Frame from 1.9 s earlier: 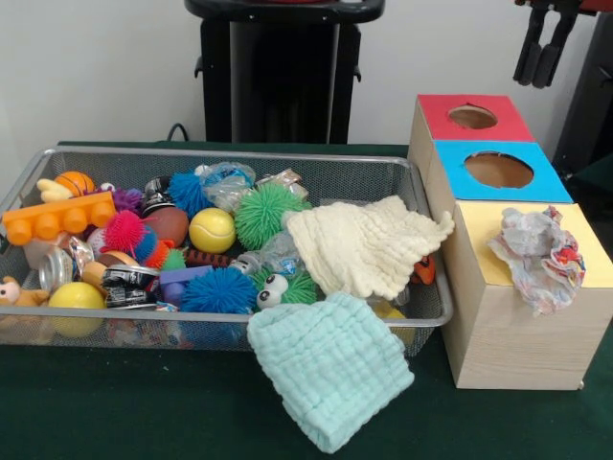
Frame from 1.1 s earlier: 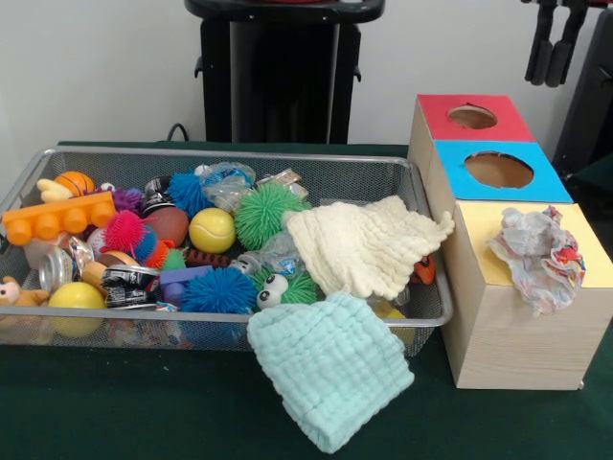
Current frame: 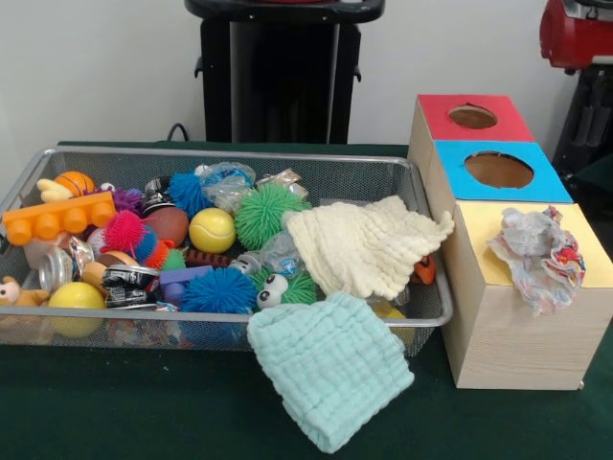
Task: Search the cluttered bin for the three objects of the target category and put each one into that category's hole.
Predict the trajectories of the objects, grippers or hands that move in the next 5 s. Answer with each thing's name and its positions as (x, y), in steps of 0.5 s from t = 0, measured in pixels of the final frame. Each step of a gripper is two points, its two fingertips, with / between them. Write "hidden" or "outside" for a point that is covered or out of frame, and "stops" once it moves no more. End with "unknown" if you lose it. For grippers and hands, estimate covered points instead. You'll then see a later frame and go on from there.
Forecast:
gripper: (579, 143)/(579, 143) (589, 177)/(589, 177) (558, 201)/(558, 201) (537, 208)/(537, 208) (537, 218)/(537, 218) (551, 222)/(551, 222) (558, 235)/(558, 235) (564, 253)/(564, 253) (570, 260)/(570, 260) (562, 248)/(562, 248) (559, 242)/(559, 242)

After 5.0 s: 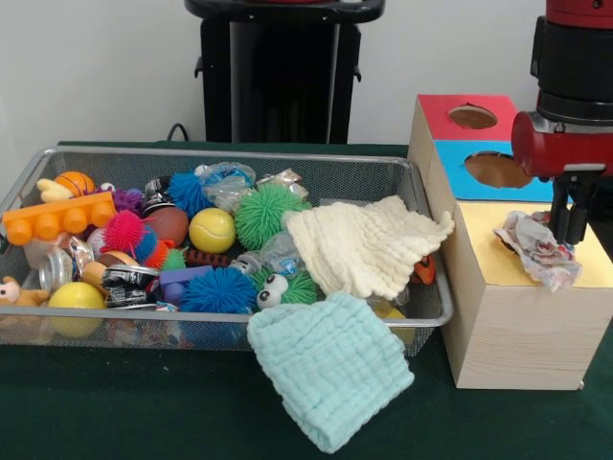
crumpled white plastic bag: (539, 249) (539, 250) (539, 251) (535, 253) (535, 254) (542, 251) (542, 245) (536, 241) (533, 240) (532, 235) (532, 234)
gripper: (559, 242)/(559, 242) (562, 245)/(562, 245) (559, 256)/(559, 256) (539, 264)/(539, 264) (540, 263)/(540, 263) (555, 258)/(555, 258) (554, 244)/(554, 244) (535, 239)/(535, 239) (531, 241)/(531, 241) (538, 184)/(538, 184) (553, 60)/(553, 60)

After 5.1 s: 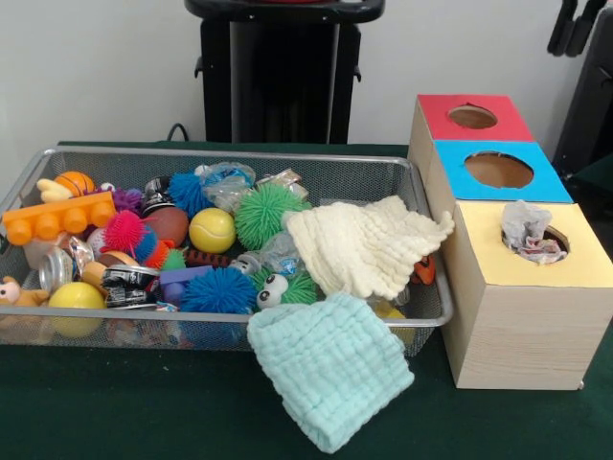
gripper: (560, 52)/(560, 52) (581, 62)/(581, 62) (597, 111)/(597, 111) (597, 125)/(597, 125) (592, 145)/(592, 145) (571, 176)/(571, 176) (553, 188)/(553, 188) (552, 194)/(552, 194) (555, 210)/(555, 210) (547, 226)/(547, 226) (533, 230)/(533, 230)

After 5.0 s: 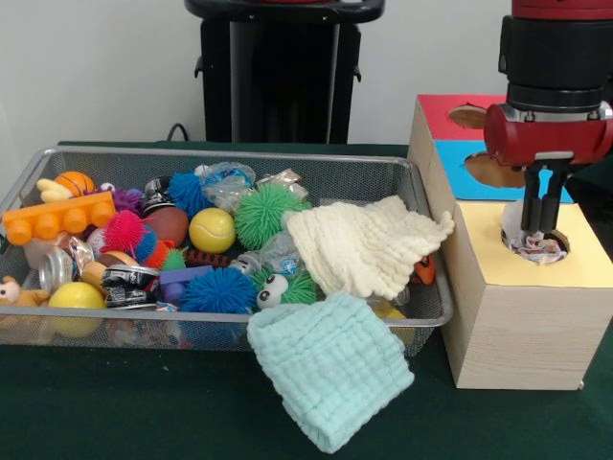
crumpled white plastic bag: (532, 234) (532, 233) (534, 233) (532, 235) (526, 239) (526, 243) (529, 250) (530, 251) (527, 248) (521, 240) (520, 238)
gripper: (533, 230)/(533, 230) (543, 234)/(543, 234) (549, 238)/(549, 238) (547, 251)/(547, 251) (525, 266)/(525, 266) (523, 271)/(523, 271) (537, 291)/(537, 291) (546, 301)/(546, 301) (527, 283)/(527, 283) (515, 206)/(515, 206) (526, 147)/(526, 147)

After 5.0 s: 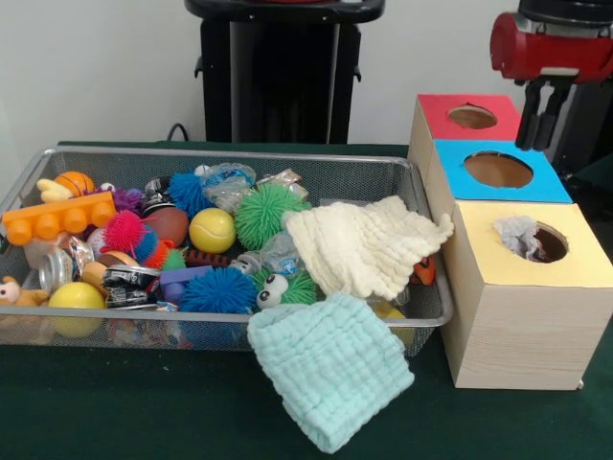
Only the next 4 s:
gripper: (527, 146)/(527, 146) (542, 123)/(542, 123) (451, 138)/(451, 138) (379, 156)/(379, 156) (391, 166)/(391, 166) (439, 158)/(394, 165) (427, 164)/(382, 172) (393, 174)/(348, 181) (351, 169)/(305, 174)

